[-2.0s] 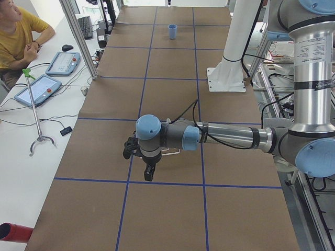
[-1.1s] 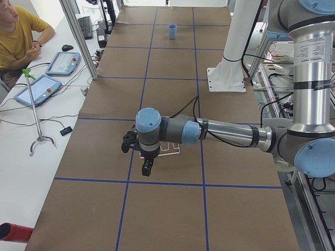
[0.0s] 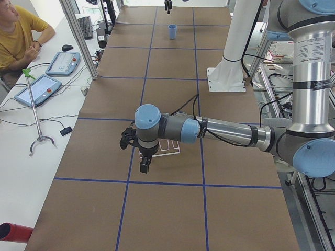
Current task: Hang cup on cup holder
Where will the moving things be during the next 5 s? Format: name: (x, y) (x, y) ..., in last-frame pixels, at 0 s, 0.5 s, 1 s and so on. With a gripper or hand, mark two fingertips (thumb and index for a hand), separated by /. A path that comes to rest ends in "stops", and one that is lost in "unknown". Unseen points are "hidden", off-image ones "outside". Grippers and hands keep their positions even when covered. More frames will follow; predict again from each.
light blue cup: (172, 31) (172, 31) (172, 31) (172, 31) (167, 28) (162, 24) (156, 18) (151, 13) (159, 16) (168, 18) (176, 21)
hand on the left: (32, 47)/(37, 50) (33, 47)/(38, 50) (34, 47)/(39, 50) (34, 48)/(40, 50) (34, 47)/(39, 50) (39, 48)/(44, 50) (53, 49)/(60, 48) (66, 50)/(73, 47) stops
robot's left gripper: (146, 170)/(152, 153) (147, 171)/(153, 154) (148, 172)/(153, 154) (148, 172)/(154, 154) (147, 171)/(153, 154) (136, 158)/(145, 142) (123, 138)/(136, 125) (127, 107)/(139, 93) (142, 79)/(149, 65) (151, 60)/(156, 45) (163, 47)/(166, 31)
robot's right gripper: (167, 15)/(164, 12) (168, 21)/(166, 18) (170, 26)/(167, 23) (171, 29)/(170, 27) (168, 27)/(168, 26) (158, 21)/(157, 21) (148, 17)/(148, 17) (150, 11)/(149, 11) (157, 13)/(156, 13) (166, 21)/(166, 22) (174, 25)/(173, 26)

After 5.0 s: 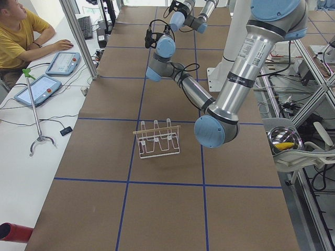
light blue cup: (177, 21) (182, 23) (186, 25) (186, 25) (186, 26) (186, 26) (185, 26) (185, 27) (185, 28) (178, 31) (171, 34)
hand on the left: (66, 49)/(73, 46) (66, 49)/(73, 46) (67, 49)/(73, 46) (67, 49)/(74, 46) (65, 46)/(71, 44) (56, 36)/(63, 36) (48, 27)/(54, 29) (34, 20)/(36, 18) (23, 16)/(22, 11) stops
robot's left gripper: (164, 47)/(166, 31) (172, 41)/(173, 25) (177, 40)/(177, 24) (178, 39)/(178, 24) (178, 39)/(178, 24) (180, 40)/(180, 24) (182, 40)/(182, 25) (183, 38)/(182, 25) (183, 38)/(183, 27) (184, 37)/(183, 26) (177, 39)/(177, 27)
robot's right gripper: (174, 25)/(174, 26) (181, 27)/(181, 28) (184, 31)/(183, 31) (184, 32)/(183, 32) (184, 32)/(183, 32) (183, 32)/(182, 32) (182, 32)/(182, 33) (181, 33)/(181, 34) (182, 32)/(181, 34) (181, 26)/(176, 36) (167, 23)/(163, 32)

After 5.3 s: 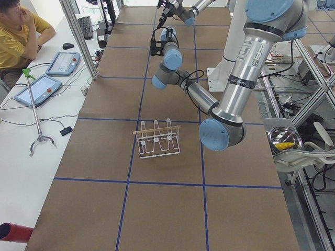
light blue cup: (167, 36) (154, 51) (141, 66) (137, 79) (137, 92) (137, 101) (140, 106) (142, 111) (142, 114) (140, 117) (141, 120)
hand on the left: (22, 15)/(21, 9) (41, 29)/(43, 25) (60, 44)/(65, 41) (66, 48)/(72, 46) stops
robot's left gripper: (167, 44)/(168, 32) (151, 54)/(153, 41) (139, 70)/(143, 58) (135, 90)/(141, 79) (133, 100)/(139, 90) (135, 101)/(141, 91) (145, 106)/(150, 97) (141, 112)/(146, 103) (137, 114)/(143, 105) (135, 117)/(140, 108) (137, 121)/(142, 112)
robot's right gripper: (158, 23)/(156, 29) (149, 18)/(149, 19) (153, 15)/(152, 12) (158, 13)/(156, 9) (160, 13)/(158, 9) (160, 13)/(159, 9) (161, 13)/(159, 8) (162, 8)/(162, 5) (163, 6)/(163, 3) stops

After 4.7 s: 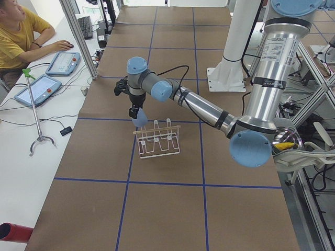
light blue cup: (139, 118) (143, 123) (144, 126) (144, 129) stops
robot's left gripper: (135, 118)/(140, 109) (139, 123)/(144, 114) (141, 127)/(146, 118) (139, 132)/(144, 123) (138, 132)/(145, 122) (136, 126)/(144, 114) (127, 132)/(137, 121) (125, 164)/(137, 149) (138, 185)/(147, 166) (144, 189)/(152, 170) (142, 185)/(151, 167)
robot's right gripper: (164, 5)/(163, 2) (164, 5)/(163, 2) (163, 5)/(163, 1) (163, 5)/(163, 1) (163, 5)/(162, 1) (163, 5)/(162, 1) (163, 4)/(163, 1) (164, 3)/outside outside stops

